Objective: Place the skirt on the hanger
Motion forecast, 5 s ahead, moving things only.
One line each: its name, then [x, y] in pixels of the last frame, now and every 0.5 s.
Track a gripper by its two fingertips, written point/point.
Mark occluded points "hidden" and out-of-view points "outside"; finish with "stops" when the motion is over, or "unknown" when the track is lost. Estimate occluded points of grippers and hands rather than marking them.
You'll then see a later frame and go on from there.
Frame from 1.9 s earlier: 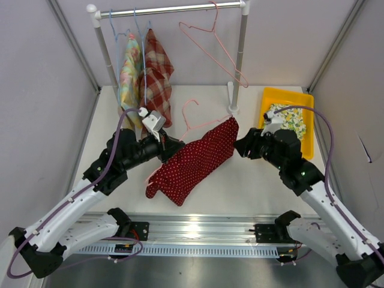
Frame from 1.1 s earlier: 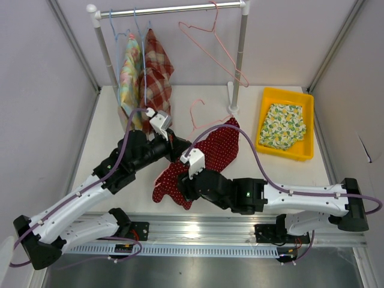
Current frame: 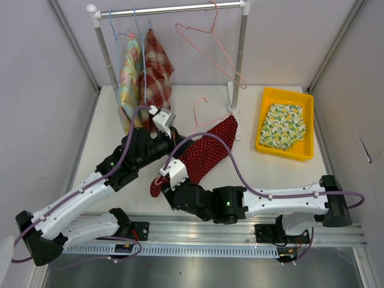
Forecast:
red polka-dot skirt: [194, 158] [195, 157] [195, 161] [188, 162] [178, 149] [185, 114] [186, 90] [174, 87] [170, 85] [181, 81] [183, 78]
pink wire hanger: [196, 138] [196, 137] [196, 136] [191, 134] [175, 122] [180, 81] [177, 54] [169, 49] [168, 46] [176, 50] [179, 53]
robot's left gripper: [193, 141]/[193, 141] [193, 140]/[193, 140] [193, 137]/[193, 137] [191, 136]/[191, 136] [174, 121]/[174, 121] [180, 80]/[180, 80] [175, 50]/[175, 50] [159, 46]/[159, 46] [170, 50]/[170, 50] [176, 58]/[184, 57] [172, 51]/[186, 51]
robot's right gripper: [164, 192]/[172, 184] [168, 182]/[171, 179] [161, 192]/[162, 192] [166, 187]/[182, 173] [234, 124]/[253, 124] [227, 126]/[245, 126] [232, 122]/[249, 122] [232, 122]/[249, 123] [233, 123]/[250, 124] [236, 123]/[253, 124] [253, 125]/[270, 131]

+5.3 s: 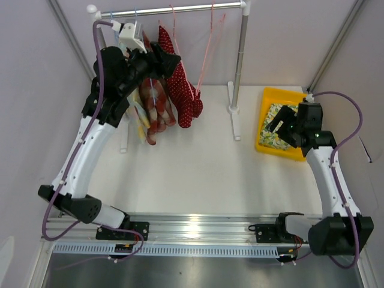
lemon-print skirt: [282, 126] [282, 126] [284, 126] [284, 125] [287, 120] [283, 107] [244, 130] [217, 183] [214, 186] stops
robot's left gripper: [165, 55]/[180, 57] [164, 112]/[176, 116] [168, 140]/[178, 146] [171, 148]/[179, 153] [170, 150]/[178, 155] [175, 149]/[182, 155] [181, 152]/[187, 158] [179, 176]/[184, 179] [179, 194]/[186, 196] [196, 174]/[206, 180] [200, 177]/[210, 186]
robot's right gripper: [267, 127]/[282, 137] [284, 128]/[296, 139] [294, 122]/[304, 134] [298, 126]/[298, 126] [304, 98]/[304, 98] [295, 53]/[295, 53] [261, 98]/[261, 98] [202, 182]/[204, 182] [214, 172]/[232, 174] [242, 187]/[257, 192] [241, 198]/[255, 202]

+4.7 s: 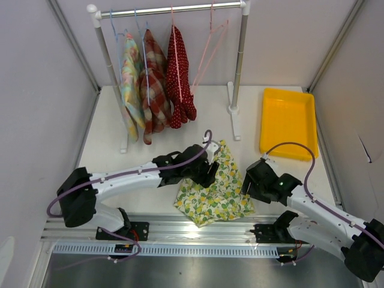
lemon-print skirt: [214, 186] [214, 186] [214, 187] [214, 184] [211, 185] [209, 183] [209, 174] [206, 176] [205, 185] [208, 180] [202, 168]
robot's left gripper: [204, 173]/[214, 181] [201, 178]/[210, 186] [206, 184]/[206, 184] [195, 170]/[195, 170] [183, 177]/[183, 177] [183, 178]/[183, 178] [177, 165]/[177, 165] [154, 157]/[154, 157] [164, 154]/[164, 154] [167, 143]/[167, 143] [165, 131]/[165, 131]
robot's right gripper: [242, 191]/[257, 196] [242, 201]/[253, 204] [247, 205]/[247, 205] [246, 177]/[248, 177] [241, 208]/[251, 210] [241, 212]/[241, 212] [249, 151]/[250, 151] [267, 135]/[268, 135] [247, 146]/[247, 146] [245, 139]/[245, 139] [246, 132]/[246, 132]

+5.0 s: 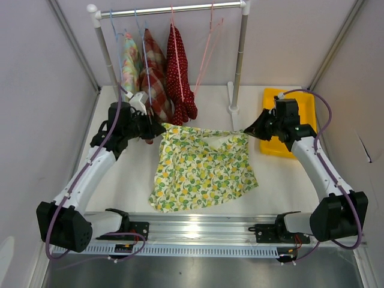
pink wire hanger: [209, 50] [211, 50] [212, 50] [212, 50] [213, 50] [213, 50] [212, 50] [214, 49] [212, 44] [209, 43] [206, 72]
lemon-print skirt: [202, 167] [205, 176] stops
robot's left gripper: [165, 130]/[165, 130] [164, 163]/[170, 164] [164, 141]/[173, 145] [187, 60]/[202, 65] [204, 51]/[218, 53] [206, 50]/[211, 51] [209, 52]/[213, 53] [211, 51]/[211, 51] [209, 46]/[209, 46] [205, 44]/[205, 44] [201, 73]/[201, 73]
robot's right gripper: [246, 131]/[246, 131] [244, 167]/[245, 168] [244, 161]/[256, 168] [246, 151]/[259, 158] [246, 144]/[258, 151] [246, 144]/[258, 151] [245, 145]/[257, 151] [246, 145]/[258, 150] [246, 145]/[257, 150] [247, 145]/[258, 150] [249, 146]/[261, 151]

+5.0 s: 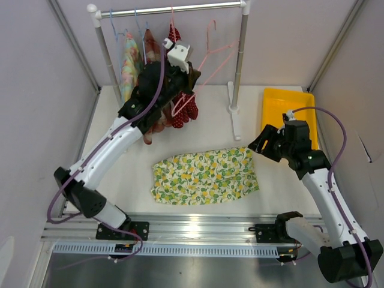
pink wire hanger: [206, 73] [216, 146] [215, 165] [216, 172] [215, 171] [214, 169] [213, 168] [212, 168] [211, 167] [205, 169] [198, 172]
robot's left gripper: [201, 73]/[201, 73] [206, 143]/[206, 143] [210, 172]/[210, 172] [211, 179]/[211, 179] [211, 173]/[211, 173] [210, 171]/[210, 171] [209, 171]/[209, 171] [208, 170]/[208, 170] [207, 170]/[207, 170] [200, 172]/[200, 172] [193, 174]/[193, 174]
robot's right gripper: [249, 146]/[261, 151] [257, 142]/[269, 147] [249, 167]/[260, 172] [244, 172]/[254, 176] [243, 170]/[253, 173] [244, 171]/[253, 174] [246, 171]/[254, 174] [247, 168]/[251, 170] [249, 157]/[250, 158] [257, 157]/[258, 158] [262, 151]/[263, 152]

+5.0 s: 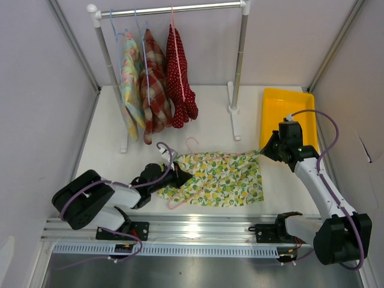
robot's right gripper: [262, 151]/[263, 152] [248, 156]/[260, 160] [213, 175]/[224, 174] [180, 192]/[190, 188] [179, 192]/[189, 188] [179, 193]/[189, 189] [175, 206]/[184, 201] [170, 204]/[179, 198] [174, 201]/[182, 195] [179, 195]/[180, 194] [182, 187]/[183, 187]

